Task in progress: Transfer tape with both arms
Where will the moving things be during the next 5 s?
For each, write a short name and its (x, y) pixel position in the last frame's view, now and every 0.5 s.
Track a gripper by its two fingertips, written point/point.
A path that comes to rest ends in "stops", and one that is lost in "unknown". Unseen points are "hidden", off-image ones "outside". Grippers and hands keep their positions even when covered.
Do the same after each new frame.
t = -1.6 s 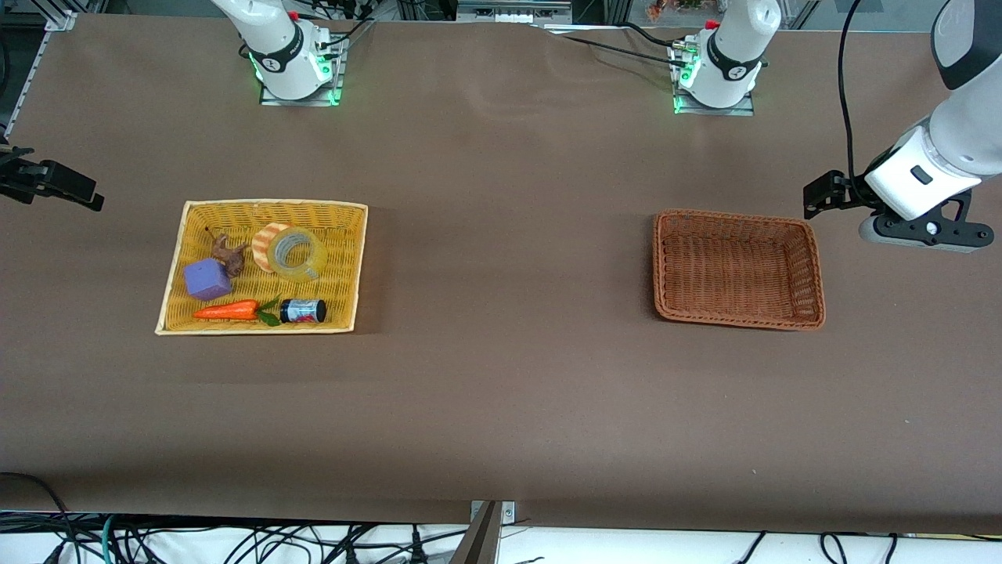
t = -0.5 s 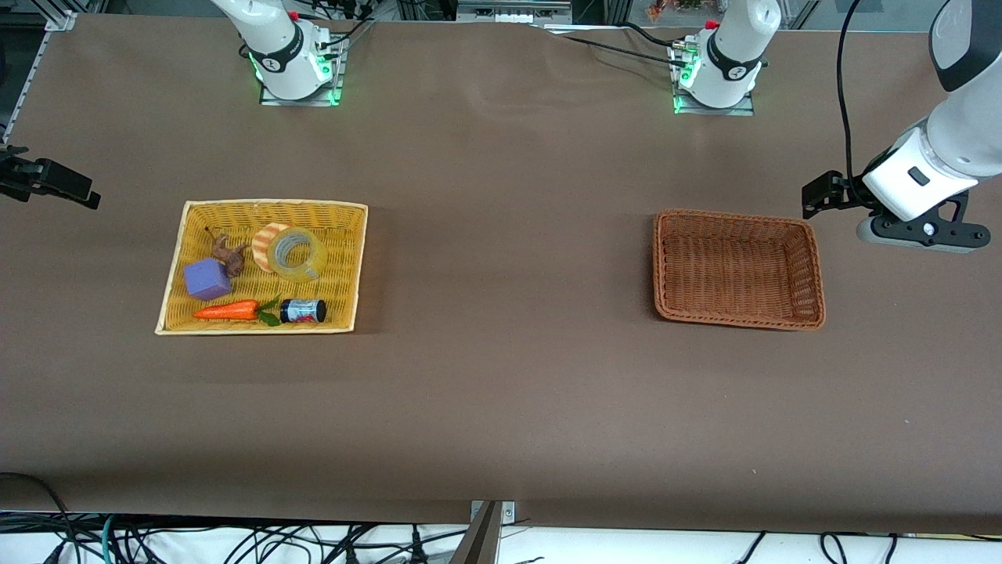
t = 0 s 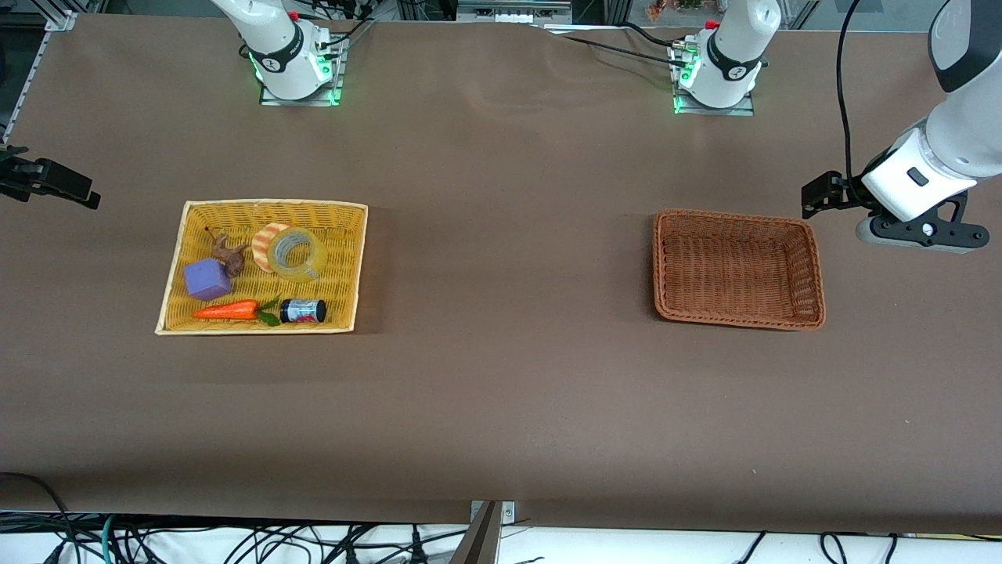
yellowish tape roll: (294, 252) (294, 252) (294, 252) (294, 252) (294, 252) (294, 252) (294, 252) (294, 252) (294, 252) (303, 247) (348, 235)
robot's right gripper: (31, 195)/(94, 202) (31, 195)/(94, 202) (30, 195)/(94, 202) (31, 195)/(94, 203) (83, 223)/(140, 228) (204, 262)/(250, 266) (275, 250)/(315, 257) (287, 250)/(324, 256) (307, 261)/(329, 264) (307, 257)/(316, 258) (364, 233)/(374, 235)

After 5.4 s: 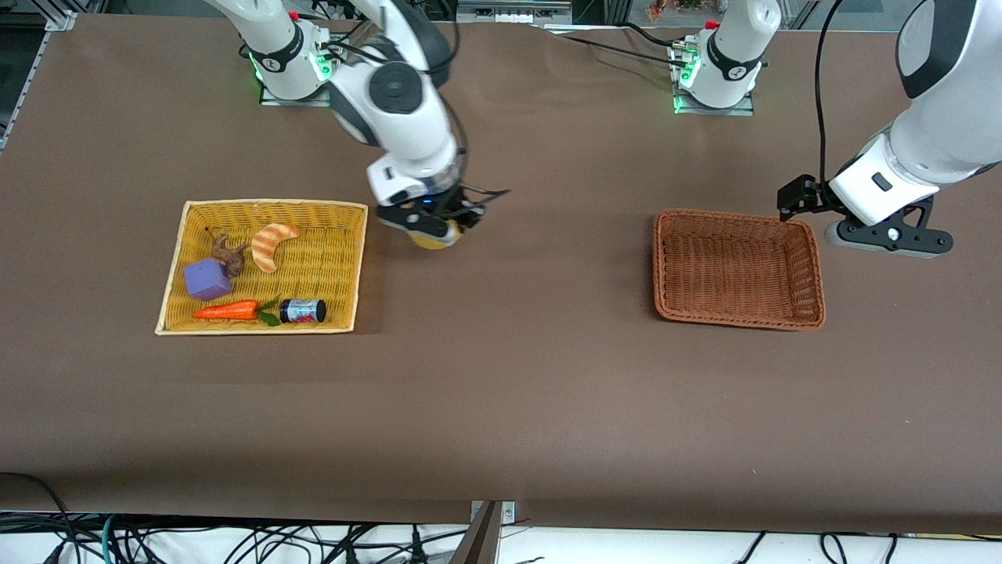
yellowish tape roll: (434, 227) (502, 236) (508, 241) (510, 243) (510, 243) (510, 243) (510, 243) (510, 243) (550, 240) (618, 238) (655, 246)
robot's left gripper: (783, 216)/(843, 224) (775, 218)/(833, 225) (770, 220)/(828, 228) (748, 227)/(803, 236) (642, 242)/(692, 245) (545, 234)/(588, 231) (511, 227)/(550, 223) (517, 232)/(542, 229) (527, 235)/(536, 234) (627, 242)/(638, 242) (738, 243)/(749, 246)
robot's right gripper: (453, 227)/(464, 230) (516, 237)/(525, 240) (522, 244)/(531, 248) (490, 258)/(529, 267) (304, 267)/(359, 271) (154, 258)/(215, 258) (34, 212)/(101, 220) (34, 179)/(102, 183) (33, 193)/(99, 193) stops

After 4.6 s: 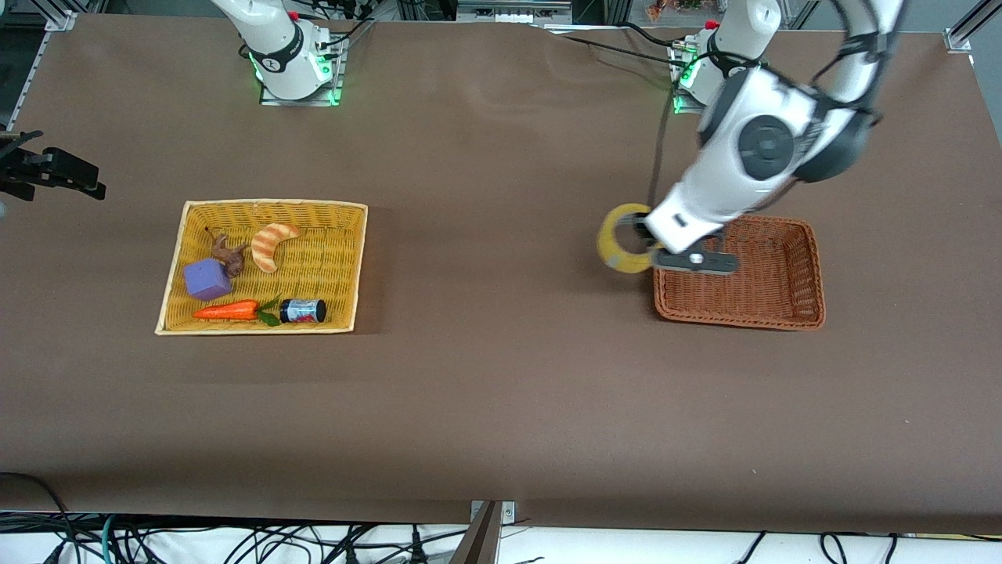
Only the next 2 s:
yellowish tape roll: (628, 238) (660, 247) (692, 257) stops
robot's left gripper: (652, 240)/(664, 241) (737, 244)/(748, 247) (715, 261)/(724, 263) (712, 259)/(746, 266) (723, 243)/(772, 257)

